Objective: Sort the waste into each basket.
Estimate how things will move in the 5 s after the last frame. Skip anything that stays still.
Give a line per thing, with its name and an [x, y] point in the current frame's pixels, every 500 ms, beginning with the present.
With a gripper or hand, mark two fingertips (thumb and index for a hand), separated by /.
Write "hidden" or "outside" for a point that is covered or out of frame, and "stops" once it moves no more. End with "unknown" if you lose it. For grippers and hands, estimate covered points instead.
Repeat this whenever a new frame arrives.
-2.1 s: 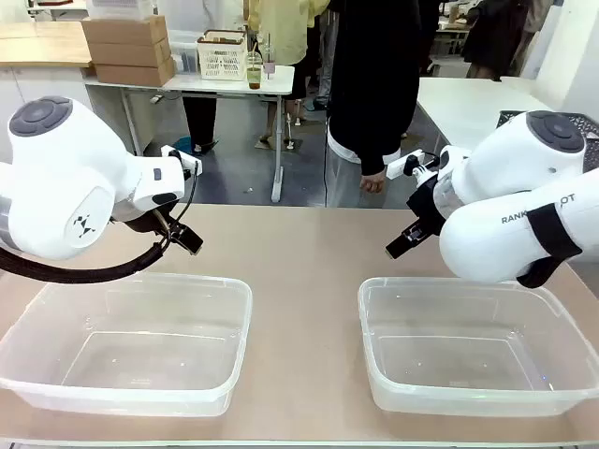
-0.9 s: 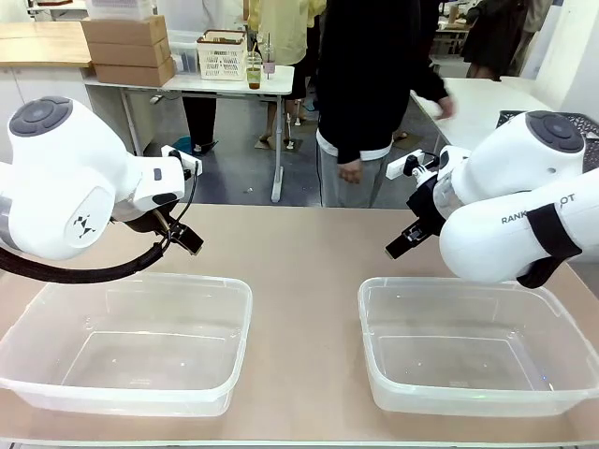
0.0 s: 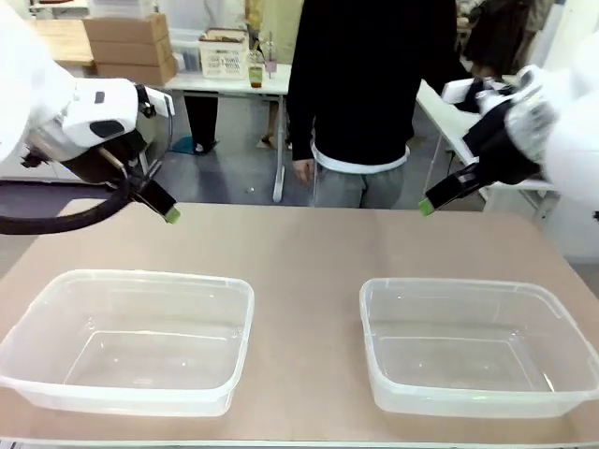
dark gray perforated basket: hidden [490, 205] [485, 225] [487, 231] stops
crushed red can: hidden [471, 195] [460, 216] [460, 224] [460, 224] hidden hidden hidden hidden hidden hidden
crushed black can: hidden hidden [487, 248] [489, 250] [489, 250] [501, 249] [515, 239] [487, 243] [494, 253] hidden hidden
clear water bottle with blue cap: hidden [505, 204] [498, 221] [499, 228] [499, 229] [501, 234] [501, 239] [504, 243] hidden hidden [462, 232]
hand on the left: [312, 175]/[306, 182] [302, 180]/[297, 187] [320, 196]/[315, 203] [339, 203]/[331, 210] [348, 200]/[339, 210] outside outside outside [485, 239]/[475, 251] outside outside
hand on the right: outside [490, 150]/[503, 152] [495, 186]/[513, 182] [501, 196]/[518, 192] outside [481, 242]/[502, 250] [473, 241]/[494, 251] outside [510, 251]/[526, 258] outside outside
robot's left gripper: [175, 223]/[143, 201] [165, 212]/[131, 193] [37, 137]/[46, 165] [41, 140]/[48, 169] [38, 187]/[26, 200] outside outside [2, 280]/outside [11, 278]/outside [34, 284]/outside [36, 311]/[3, 304]
robot's right gripper: [454, 198]/[417, 212] [471, 197]/[433, 203] outside outside [484, 210]/[461, 171] [304, 287]/[254, 271] [288, 301]/[234, 291] [283, 328]/[227, 326] [286, 339]/[230, 338] [271, 340]/[215, 335] [269, 335]/[212, 330]

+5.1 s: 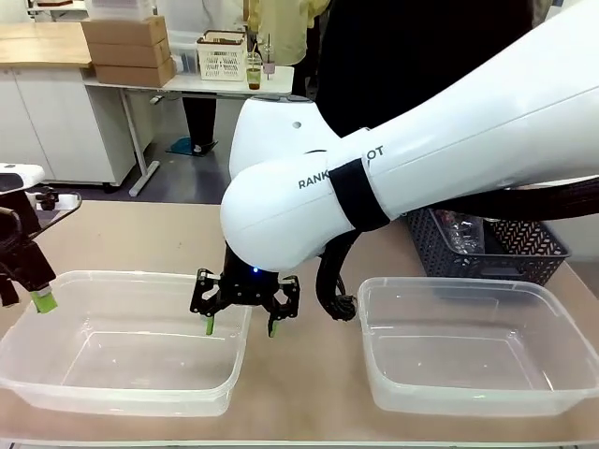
clear plastic bin: [125, 342] [125, 342] [124, 338] [124, 333] [151, 312] [172, 302] [221, 287] [283, 270] [322, 263] stops
crushed red can: hidden [471, 244] [471, 243] [470, 241] [463, 233] [469, 227] [476, 219] [481, 210] [492, 208] [489, 214] [433, 195]
crushed red can: hidden [504, 266] [501, 259] [498, 253] [495, 243] [516, 214] [524, 196] [516, 197] [512, 207] hidden hidden
clear water bottle with blue cap: [462, 232] [491, 237] [491, 237] [491, 237] hidden [505, 229] [505, 229] [503, 232] [501, 238] stops
clear plastic cup: hidden [491, 234] [490, 231] [493, 233] [501, 239] [518, 239] [511, 238] [494, 238] [499, 244] [496, 244] [491, 244]
hand on the left: outside [473, 228]/[461, 232] [469, 221]/[457, 228] [473, 220]/[462, 227] [485, 217]/[474, 230] [487, 216]/[471, 226] [483, 203]/[464, 216] [477, 187]/[459, 208] outside outside outside
hand on the right: outside outside outside [489, 230]/[506, 246] [483, 230]/[504, 248] [501, 208]/[527, 228] [512, 190]/[540, 206] [503, 187]/[528, 197] [487, 185]/[508, 195] [483, 199]/[501, 214] outside
robot's left gripper: [44, 312]/[11, 306] [47, 317]/[46, 316] [57, 306]/[49, 304] [60, 298]/[58, 298] [61, 284]/[58, 284] [101, 270]/[98, 270] [113, 264]/[109, 265] [202, 234]/[199, 235] [218, 230]/[214, 231] stops
robot's right gripper: [268, 336]/[211, 331] [243, 349]/[243, 349] [251, 348]/[231, 347] [240, 348]/[236, 347] [270, 317]/[266, 317] [321, 296]/[317, 296] [323, 295]/[320, 295] [421, 260]/[417, 260] [434, 266]/[431, 266] stops

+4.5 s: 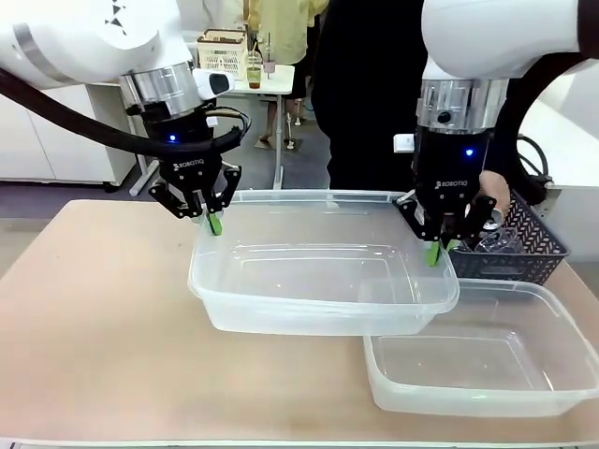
crushed red can: [489, 214] [433, 195] [378, 175] [328, 169] [311, 246] [298, 293] [290, 293] [288, 293] [285, 293] stops
crushed red can: hidden hidden hidden hidden hidden [396, 132] [352, 172] [336, 229] [359, 278] [373, 308] [373, 310]
crushed black can: hidden hidden hidden [475, 241] [475, 241] [475, 241] [481, 242] [487, 226] [490, 198] [492, 181] hidden
clear plastic cup: [496, 244] [491, 244] [486, 245] [482, 245] [482, 245] [482, 245] [482, 245] [482, 245] [482, 245] [484, 243] [484, 239]
hand on the left: outside outside outside [337, 158]/[310, 186] [359, 129]/[336, 145] [386, 103]/[385, 135] [365, 155]/[330, 185] outside outside outside outside
hand on the right: [483, 199]/[501, 214] outside outside outside outside outside [487, 235]/[508, 252] [486, 222]/[506, 240] [484, 200]/[503, 221] [481, 176]/[496, 194] [477, 154]/[488, 164]

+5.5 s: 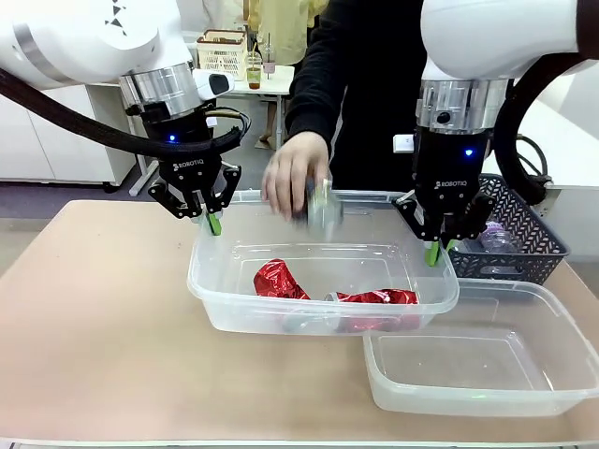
clear plastic bin: [322, 263] [322, 263] [322, 263] [312, 226] [302, 201] [302, 199] [303, 199] [303, 198] [302, 196] [301, 195] [293, 194]
crushed red can: [283, 294] [267, 291] [252, 289] [249, 249] [247, 219] [246, 217] [247, 219] [250, 217] [249, 214] [248, 214] [241, 211]
crushed red can: [373, 310] [374, 310] [375, 310] [361, 268] [341, 239] [340, 237] [343, 236] [343, 232] [341, 229] [340, 229] [332, 227]
crushed black can: [317, 208] [320, 235] [323, 263] [310, 239] [297, 213] [297, 210] [299, 209] [300, 207] [298, 205] [297, 204] [292, 202]
hand on the left: [321, 187]/[298, 210] [302, 164]/[289, 193] [284, 140]/[280, 176] [241, 136]/[250, 190] [232, 143]/[245, 195] [233, 145]/[245, 194] [235, 146]/[246, 195] [232, 144]/[246, 194] [230, 141]/[246, 193] [231, 141]/[245, 192] [222, 139]/[234, 189]
hand on the right: outside outside outside [385, 147]/[369, 195] [366, 141]/[347, 190] [364, 140]/[346, 190] [364, 141]/[348, 191] [363, 142]/[347, 191] [360, 143]/[345, 190] [358, 144]/[343, 190] [354, 143]/[338, 190]
robot's left gripper: [218, 233]/[214, 234] [218, 233]/[214, 234] [218, 233]/[214, 234] [220, 206]/[217, 207] [229, 179]/[226, 180] [223, 180]/[220, 181] [235, 176]/[206, 183] [237, 175]/[213, 181] [246, 157]/[201, 170] stops
robot's right gripper: [435, 264]/[431, 264] [435, 264]/[431, 264] [435, 264]/[431, 264] [418, 228]/[415, 228] [388, 198]/[386, 198] [390, 198]/[387, 198] [405, 195]/[373, 195] [416, 181]/[373, 175] [415, 180]/[370, 172] stops

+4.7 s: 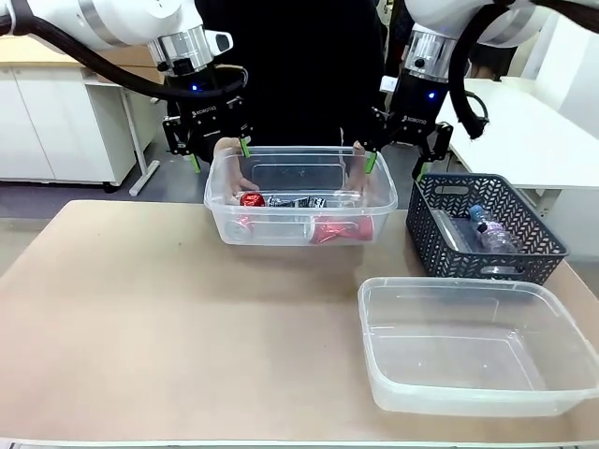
clear plastic bin: [300, 195] [288, 192] [276, 189] [221, 172] [133, 188] [79, 216] [80, 220] stops
crushed red can: [248, 214] [237, 208] [226, 203] [183, 175] [106, 201] [55, 244] [56, 247] stops
crushed red can: [339, 229] [327, 226] [315, 222] hidden hidden [104, 192] [106, 196] stops
crushed black can: [297, 205] [288, 201] [280, 197] hidden hidden [88, 219] [89, 222] stops
hand on the left: [230, 141]/[244, 192] [217, 138]/[227, 188] [203, 135]/[209, 184] [155, 119]/[158, 166] [93, 145]/[87, 165] [59, 181]/[45, 176] outside outside [509, 247]/[490, 253] [507, 234]/[497, 250] [481, 208]/[463, 235]
hand on the right: [358, 144]/[343, 190] [352, 143]/[334, 190] [346, 142]/[326, 191] [296, 140]/[263, 197] outside outside outside outside [475, 199]/[491, 210] [481, 204]/[502, 219] [481, 212]/[508, 234]
robot's left gripper: [246, 158]/[201, 171] [251, 154]/[206, 167] [190, 153]/[131, 168] [190, 166]/[130, 180] [364, 286]/[298, 299] [373, 291]/[309, 304] [392, 330]/[336, 343] [376, 330]/[354, 337] [371, 338]/[364, 340] [373, 337]/[368, 339] [369, 323]/[365, 324]
robot's right gripper: [413, 181]/[368, 173] [424, 178]/[380, 163] [590, 208]/[533, 195] [597, 223]/[540, 212] outside/[579, 312] outside/[578, 315] outside/[561, 345] [597, 359]/[571, 356] [597, 350]/[567, 347] [584, 350]/[579, 350] outside/[594, 355]

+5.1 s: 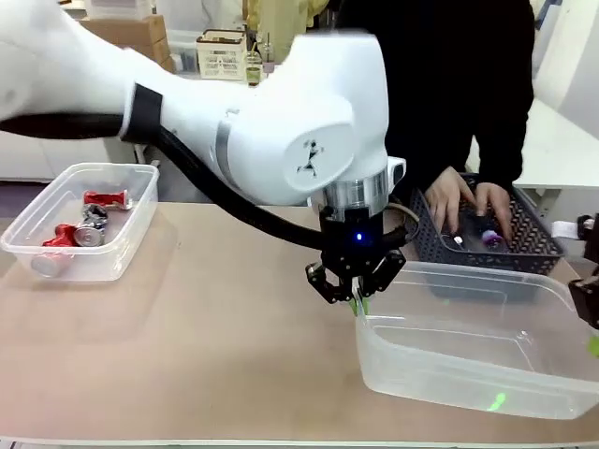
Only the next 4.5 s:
clear plastic bin: [482, 339] [396, 274] [325, 251] [318, 246] stops
clear water bottle with blue cap: [490, 237] hidden [475, 229] [483, 229] [498, 201] [412, 140] [337, 214] [329, 252] [335, 265] [335, 280]
clear plastic cup: [465, 239] hidden [471, 239] [478, 240] [480, 240] [480, 240] [479, 236] [425, 109] [337, 182] [339, 231]
clear plastic cup: [454, 241] hidden [470, 247] [478, 248] [480, 248] [480, 248] [480, 248] [480, 248] [482, 248] [429, 137]
hand on the left: [475, 203]/[454, 231] [473, 206]/[456, 229] outside outside outside [417, 121]/[407, 160] [368, 158]/[349, 190] [416, 112]/[411, 134] [337, 170]/[312, 180] [404, 99]/[402, 137]
hand on the right: [481, 213]/[509, 238] [477, 204]/[496, 224] [477, 213]/[494, 232] [486, 215]/[504, 234] [490, 189]/[516, 203] outside [482, 192]/[495, 198] [442, 111]/[409, 144] [477, 228]/[511, 243] outside
robot's left gripper: [363, 314]/[359, 315] [279, 258]/[274, 259] [205, 222]/[201, 223] [213, 231]/[209, 232] stops
robot's right gripper: outside/[597, 356] [526, 292]/[520, 290] [414, 254]/[409, 252] [430, 251]/[424, 250] stops

